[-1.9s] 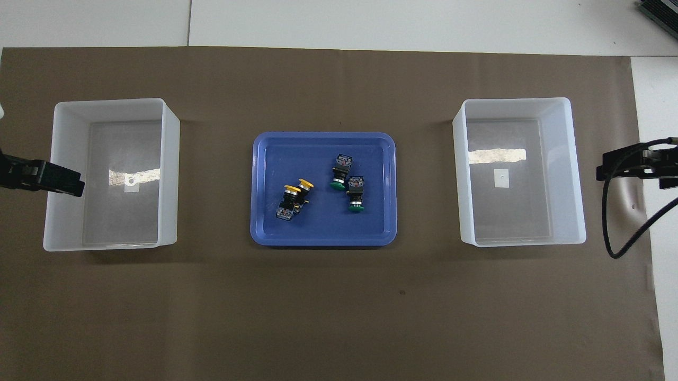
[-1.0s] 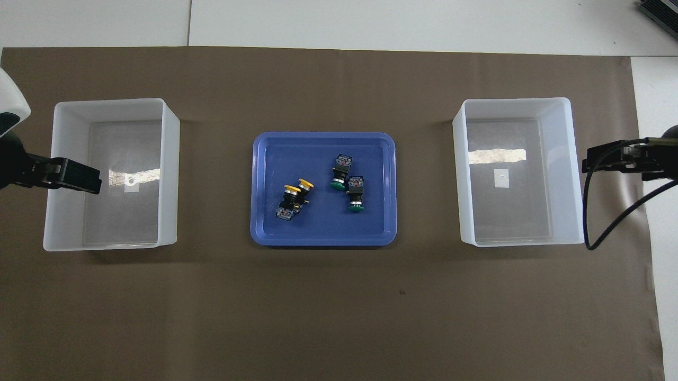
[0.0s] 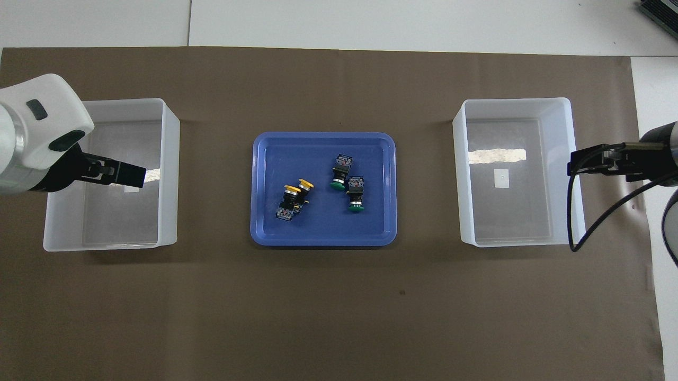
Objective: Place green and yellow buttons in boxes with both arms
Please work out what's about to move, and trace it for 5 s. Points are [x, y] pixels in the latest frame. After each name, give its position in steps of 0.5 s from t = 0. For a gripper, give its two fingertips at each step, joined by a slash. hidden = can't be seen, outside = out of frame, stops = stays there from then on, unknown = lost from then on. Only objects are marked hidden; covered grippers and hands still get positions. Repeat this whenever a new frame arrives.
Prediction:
yellow push button: [288, 202] [288, 202] [288, 202] [288, 202] hidden hidden hidden hidden [138, 116] [135, 125] [135, 131]
robot's left gripper: [136, 177]/[78, 167] [183, 184]/[131, 173] [255, 190]/[210, 181] [283, 201]/[242, 194] [301, 205]/[262, 200] [302, 208]/[271, 204] [293, 202]/[276, 200] [229, 156]/[211, 156] [139, 121]/[120, 121] [128, 129]/[110, 128] [145, 136]/[129, 135]
robot's right gripper: [634, 175]/[577, 170] [636, 173]/[579, 168] [637, 175]/[581, 169] [637, 175]/[581, 170] [638, 175]/[581, 170] [638, 176]/[581, 170] [636, 176]/[580, 170] [534, 160]/[485, 156] [429, 152]/[388, 149] [382, 157]/[344, 158] [371, 155]/[334, 157]

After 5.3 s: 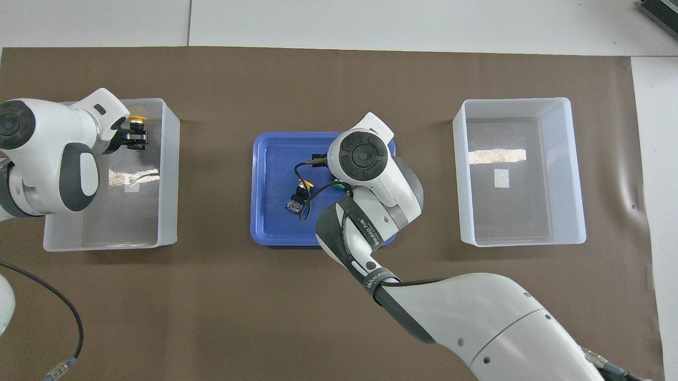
yellow push button: [300, 196] [300, 196] [300, 196] [300, 196] [300, 196] [300, 196] hidden hidden hidden [128, 121] [104, 125]
green push button: [340, 173] hidden [359, 163] [445, 144] [547, 151] [589, 170] [587, 183] [565, 177] [540, 175] [517, 178] [505, 180]
robot's left gripper: [145, 137]/[129, 137] [147, 132]/[121, 133] [140, 121]/[101, 123] [158, 130]/[113, 128] [241, 162]/[201, 152] [299, 190]/[261, 179] [315, 201]/[281, 190] [305, 199]/[288, 195] [260, 176]/[241, 174] [186, 142]/[167, 144] [117, 132]/[97, 134]
robot's right gripper: [365, 159]/[330, 162] [352, 165]/[336, 166] [366, 147]/[349, 146] [468, 135]/[448, 133] [567, 139]/[546, 141] [597, 160]/[577, 163] [591, 170]/[571, 173] [541, 159]/[524, 160] [530, 168]/[510, 169] [548, 155]/[508, 158] [550, 147]/[508, 151]

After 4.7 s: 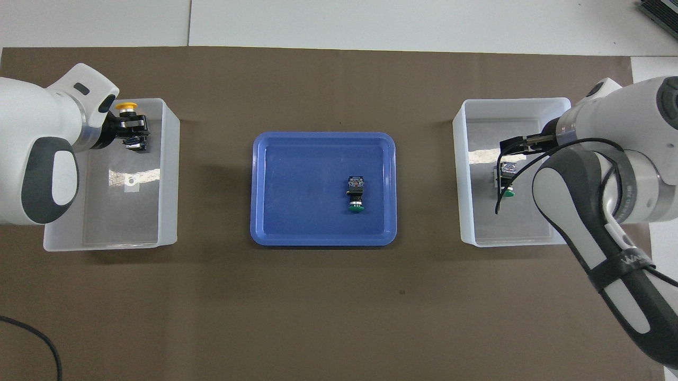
yellow push button: [128, 121] [98, 129] [100, 131] [107, 128] [109, 127] [114, 132] stops
green push button: [356, 194] [356, 194] [356, 194] [356, 194] hidden hidden [428, 174] [447, 169] [537, 174] [531, 181] [531, 182]
robot's left gripper: [146, 129]/[126, 132] [105, 137]/[85, 137] [115, 140]/[97, 139] [120, 134]/[102, 134] [120, 133]/[102, 133] [124, 126]/[94, 126] [127, 123]/[87, 122] [126, 136]/[80, 131] [133, 174]/[82, 167] [105, 168]/[48, 161] [95, 175]/[37, 168]
robot's right gripper: [552, 147]/[510, 151] [534, 149]/[492, 152] [459, 168]/[417, 164] [394, 190]/[355, 187] [379, 193]/[344, 194] [376, 190]/[359, 191] [430, 173]/[410, 173] [529, 163]/[509, 167] [558, 174]/[540, 179] [552, 176]/[525, 183] [568, 163]/[525, 168]

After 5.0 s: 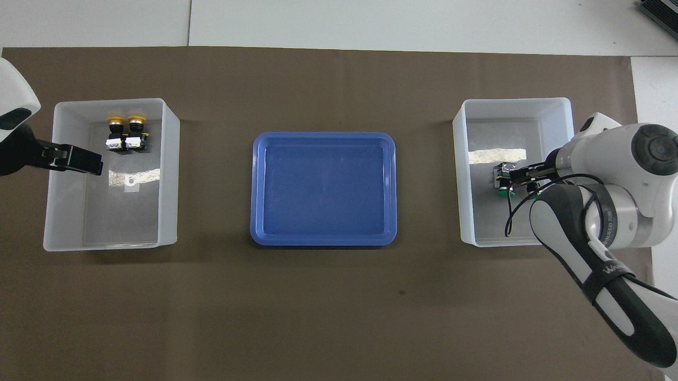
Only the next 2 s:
robot's left gripper: [94, 176]/[37, 170] [83, 178]/[25, 173] [75, 177]/[16, 173] [77, 173]/[18, 170] [69, 176]/[9, 174]
robot's right gripper: [570, 161]/[527, 166] [616, 162]/[563, 155] [677, 169]/[617, 157] outside/[633, 171] outside/[632, 172]

